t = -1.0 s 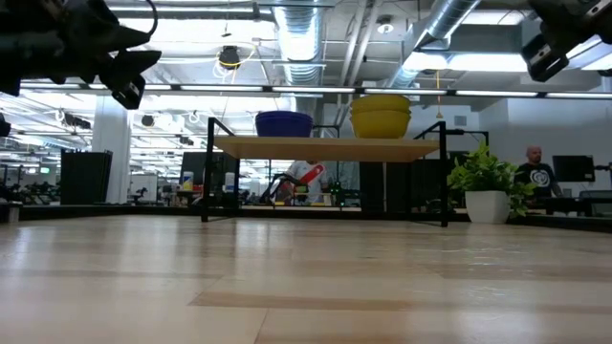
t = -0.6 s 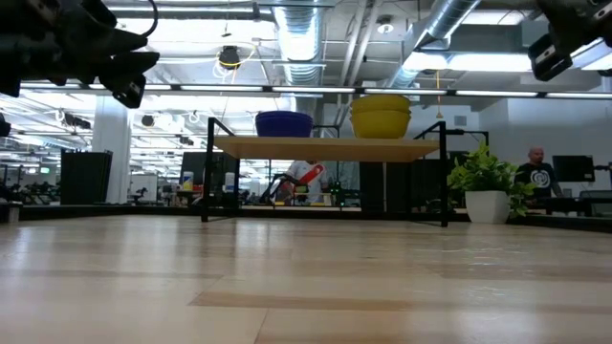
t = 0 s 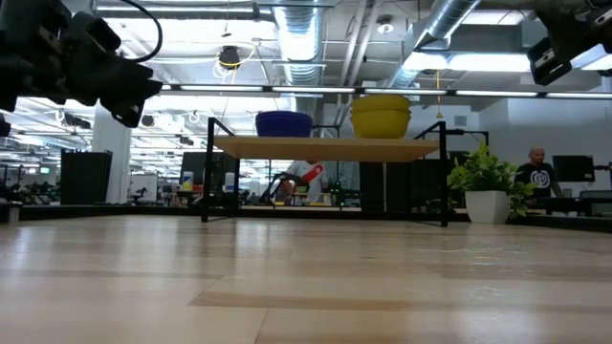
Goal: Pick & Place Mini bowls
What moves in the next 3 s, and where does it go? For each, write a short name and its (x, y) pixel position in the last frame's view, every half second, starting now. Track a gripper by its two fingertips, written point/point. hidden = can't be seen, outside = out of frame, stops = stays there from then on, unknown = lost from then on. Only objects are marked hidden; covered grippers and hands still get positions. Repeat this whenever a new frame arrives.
robot's left gripper: (169, 86)/(158, 75) (175, 97)/(167, 88) stops

